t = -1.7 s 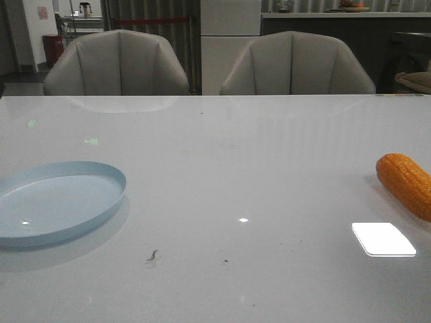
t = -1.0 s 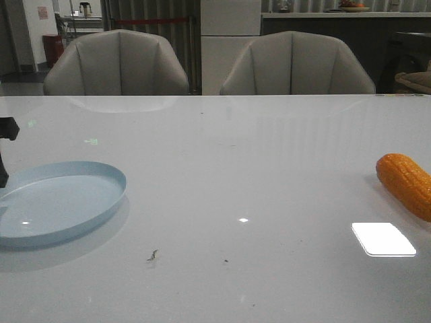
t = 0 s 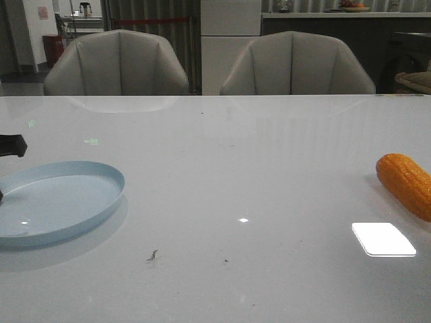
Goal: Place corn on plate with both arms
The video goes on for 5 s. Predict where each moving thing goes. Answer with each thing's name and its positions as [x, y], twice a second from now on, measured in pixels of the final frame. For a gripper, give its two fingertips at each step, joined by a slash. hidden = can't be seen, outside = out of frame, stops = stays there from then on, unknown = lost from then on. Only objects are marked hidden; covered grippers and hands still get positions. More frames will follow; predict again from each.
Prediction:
light blue plate: [51, 203] [60, 188] [102, 146] [185, 153] [203, 201] [205, 230] stops
robot's left gripper: outside outside [33, 146]/[42, 142] [123, 149]/[130, 145] [140, 179]/[148, 179] [136, 210]/[157, 209] [153, 111]/[174, 109] outside outside outside outside
robot's right gripper: outside outside outside outside outside outside outside outside outside [417, 123]/outside [396, 183]/outside

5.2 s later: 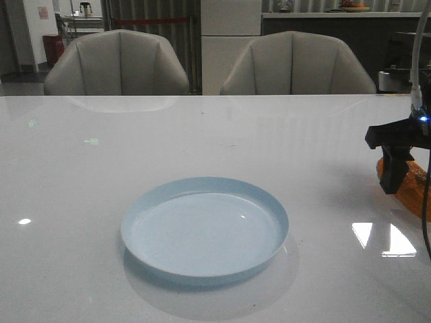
orange corn cob: [410, 188] [360, 149] [301, 120] [231, 165] [209, 204] [209, 212] stops
robot's right gripper: [395, 192]/outside [388, 188]/[420, 187] [286, 122]/[312, 115] [202, 166]/[230, 152] [198, 228]/[224, 210] [193, 228]/[226, 206] [180, 63]/[222, 58] outside outside outside outside

